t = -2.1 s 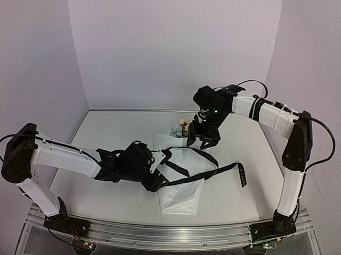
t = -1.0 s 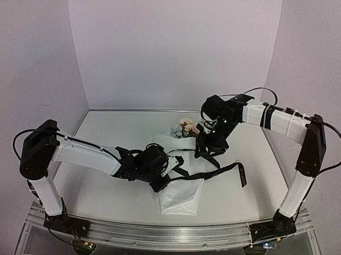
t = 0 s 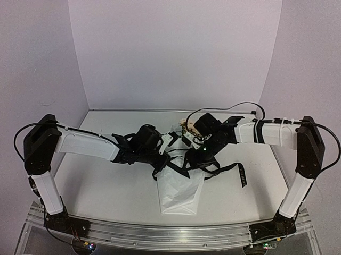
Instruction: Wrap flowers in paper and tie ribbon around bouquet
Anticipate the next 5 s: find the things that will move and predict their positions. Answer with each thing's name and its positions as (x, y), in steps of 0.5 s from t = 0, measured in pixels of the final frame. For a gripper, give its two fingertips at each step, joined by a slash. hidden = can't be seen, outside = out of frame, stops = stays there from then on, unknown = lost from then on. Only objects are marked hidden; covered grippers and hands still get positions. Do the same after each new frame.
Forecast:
robot's left gripper: (169, 160)/(170, 160) (169, 162)/(170, 162) (169, 162)/(169, 162) (168, 162)/(170, 163) (163, 154)/(172, 159) (157, 167)/(166, 176) (160, 159)/(168, 173) (166, 160)/(173, 172) (175, 164)/(175, 164) (165, 148)/(165, 148) (164, 146)/(164, 146)
robot's right gripper: (184, 170)/(192, 168) (180, 175)/(188, 171) (183, 177)/(186, 175) (185, 176)/(185, 176) (183, 173)/(183, 173) (177, 170)/(177, 170) (174, 166)/(174, 166) (175, 166)/(175, 166) (177, 168)/(181, 169) (224, 166)/(236, 168) (235, 167)/(245, 171)

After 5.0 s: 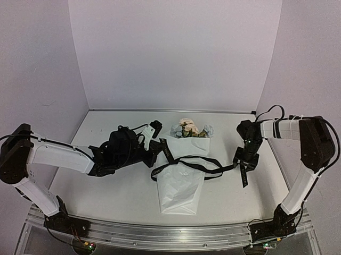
black printed ribbon: (197, 166) (196, 166) (187, 168) (179, 169) (175, 170) stops
robot's left gripper: (164, 146)/(164, 146) (160, 145)/(160, 145) (131, 140)/(131, 140) (86, 153)/(86, 153) (90, 162)/(90, 162) (86, 155)/(100, 150) (128, 151)/(138, 160) (140, 165)/(144, 178) (145, 166)/(147, 175) (145, 167)/(145, 168) (144, 160)/(145, 164)
robot's right gripper: (235, 167)/(246, 171) (236, 164)/(243, 168) (241, 166)/(241, 166) (251, 167)/(251, 167) (252, 172)/(252, 172) (248, 168)/(257, 174) (228, 166)/(241, 165) (216, 168)/(227, 164) (213, 170)/(223, 164) (210, 175)/(219, 168) (205, 180)/(213, 171)

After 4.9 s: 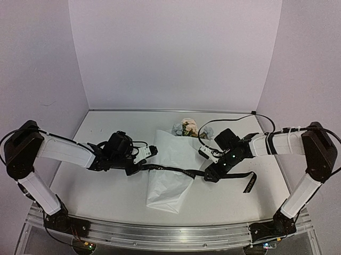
robot's left gripper: (145, 162)/(145, 162) (142, 165)/(145, 175) (149, 168)/(150, 170) (147, 159)/(147, 159) (146, 158)/(146, 158) (146, 158)/(146, 158) (143, 157)/(143, 157) (144, 156)/(144, 157) (144, 156)/(144, 156) (145, 156)/(145, 156) (145, 153)/(145, 153)
robot's right gripper: (205, 179)/(214, 171) (205, 179)/(214, 170) (207, 178)/(216, 170) (206, 179)/(215, 171) (200, 179)/(210, 169) (206, 172)/(207, 171) (215, 172)/(215, 172) (196, 180)/(206, 172) (190, 173)/(198, 165) (200, 169)/(200, 169) (218, 171)/(218, 171)

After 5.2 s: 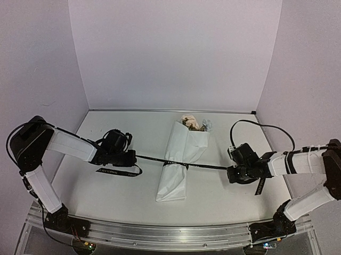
flower bouquet in white paper: (182, 156) (185, 159) (190, 163) (192, 161) (192, 164) (194, 165) (192, 162) (192, 163) (192, 163) (193, 164) (195, 167)
black printed ribbon: (175, 168) (183, 173) (184, 179) (184, 177) (186, 182) (185, 183) (182, 180) (180, 181) (181, 182) stops
robot's left gripper: (135, 160)/(135, 160) (122, 172)/(122, 172) (124, 182)/(124, 182) (123, 169)/(123, 169) (123, 191)/(123, 191) (133, 191)/(133, 191) (119, 182)/(119, 182) (120, 172)/(132, 171) (133, 165)/(145, 170) (125, 162)/(138, 165) (126, 165)/(139, 167)
robot's right gripper: (232, 173)/(232, 173) (244, 176)/(244, 176) (253, 183)/(253, 183) (253, 180)/(253, 180) (255, 178)/(255, 178) (255, 170)/(255, 170) (255, 174)/(255, 174) (250, 175)/(263, 177) (229, 180)/(246, 178) (183, 183)/(202, 177) (187, 192)/(196, 189)

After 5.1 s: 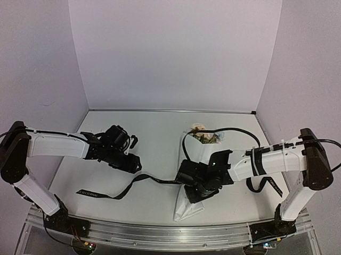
black printed ribbon: (181, 184) (183, 185) (183, 185) (185, 183) (190, 182) (190, 182) (193, 182) (200, 185) (201, 186) stops
robot's left gripper: (129, 166)/(141, 169) (143, 176)/(152, 181) (145, 179)/(150, 182) (151, 170)/(151, 170) (154, 165)/(154, 165) (154, 164)/(154, 164) (166, 169)/(166, 169) (195, 178)/(195, 178) (200, 185)/(200, 185) (208, 179)/(208, 179) (207, 180)/(207, 180)
robot's right gripper: (193, 195)/(199, 193) (200, 196)/(206, 193) (200, 194)/(211, 189) (194, 190)/(207, 178) (166, 181)/(177, 171) (164, 174)/(169, 170) (184, 167)/(184, 167) (211, 180)/(211, 180) (226, 186)/(239, 178) (251, 179)/(265, 181) (247, 184)/(256, 187)

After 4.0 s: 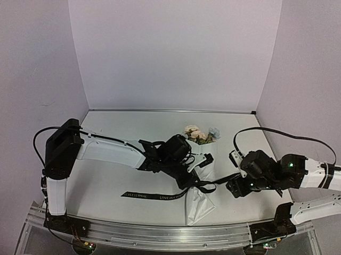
black printed ribbon: (201, 186) (202, 186) (203, 186) (204, 186) (198, 185) (190, 185) (188, 186) (188, 186) (188, 185) (191, 183) (188, 191)
robot's left gripper: (201, 185)/(201, 185) (208, 178)/(208, 178) (207, 180)/(207, 180) (205, 175)/(209, 181) (197, 158)/(204, 166) (188, 156)/(195, 166) (191, 157)/(196, 169) (198, 162)/(203, 172) (205, 163)/(206, 163) (202, 165)/(202, 165) (196, 176)/(196, 176)
robot's right gripper: (227, 185)/(242, 178) (251, 180)/(265, 182) (247, 184)/(256, 187) (250, 186)/(250, 186) (237, 160)/(237, 160) (204, 154)/(204, 154) (202, 157)/(202, 157) (203, 159)/(203, 159) (206, 159)/(206, 159) (218, 153)/(218, 153) (220, 185)/(220, 185)

